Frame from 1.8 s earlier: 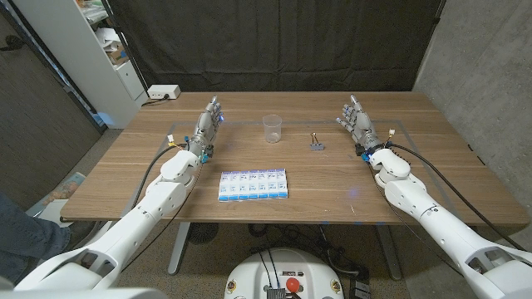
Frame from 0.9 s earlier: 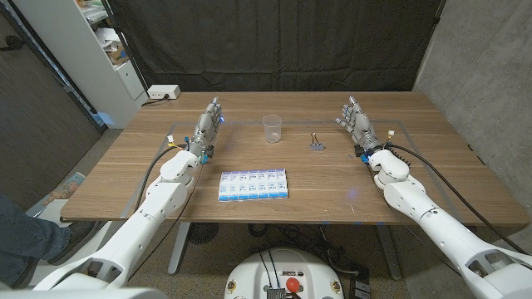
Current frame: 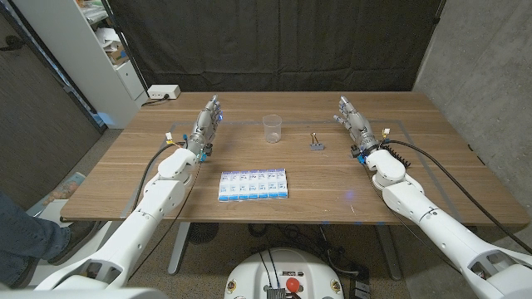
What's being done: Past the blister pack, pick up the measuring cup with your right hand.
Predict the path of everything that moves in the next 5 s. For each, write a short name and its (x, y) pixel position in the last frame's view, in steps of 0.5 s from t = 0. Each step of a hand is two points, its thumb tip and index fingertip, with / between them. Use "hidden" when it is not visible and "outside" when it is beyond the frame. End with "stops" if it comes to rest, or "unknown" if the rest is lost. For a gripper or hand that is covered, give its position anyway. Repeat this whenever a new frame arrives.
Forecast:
right robot hand: (343, 97)/(340, 103) (340, 96)/(339, 102) (338, 96)/(339, 100) (332, 97)/(336, 96) (327, 99)/(334, 96) (326, 100)/(333, 94) (322, 101)/(332, 93) (319, 105)/(329, 94) (316, 106)/(327, 94) (313, 107)/(325, 94) (310, 109)/(322, 93)

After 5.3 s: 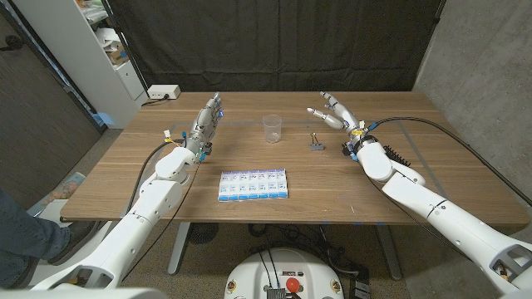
right robot hand: (308, 110)/(321, 92) (305, 112)/(319, 93) (302, 114)/(317, 95) (299, 117)/(315, 96) (297, 120)/(312, 98) (294, 123)/(309, 101) (292, 126)/(306, 103) (289, 128)/(304, 105) (286, 129)/(300, 106) (283, 131)/(296, 107) (282, 131)/(295, 108)

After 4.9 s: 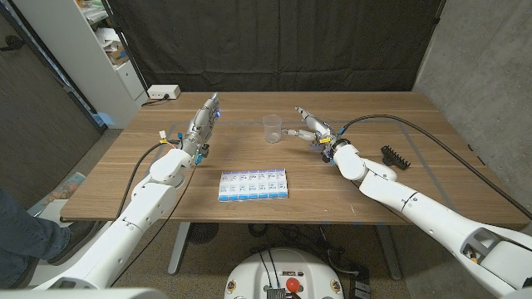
right robot hand: (282, 131)/(295, 108) (280, 132)/(294, 109) (279, 131)/(293, 108) (278, 130)/(291, 108) (276, 130)/(288, 108) (275, 131)/(287, 110) (273, 132)/(285, 111) (270, 133)/(281, 112) (267, 133)/(278, 112) stops

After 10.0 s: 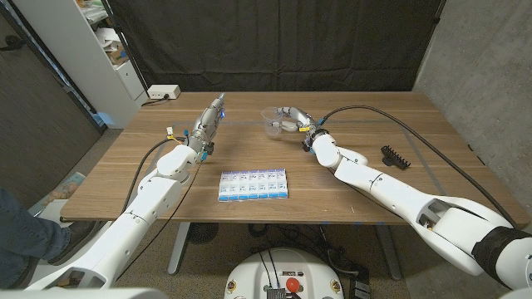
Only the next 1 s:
clear plastic measuring cup: (272, 121) (272, 115) (272, 107)
right robot hand: (270, 124)/(276, 110) (271, 118)/(277, 104) (271, 110)/(277, 96)

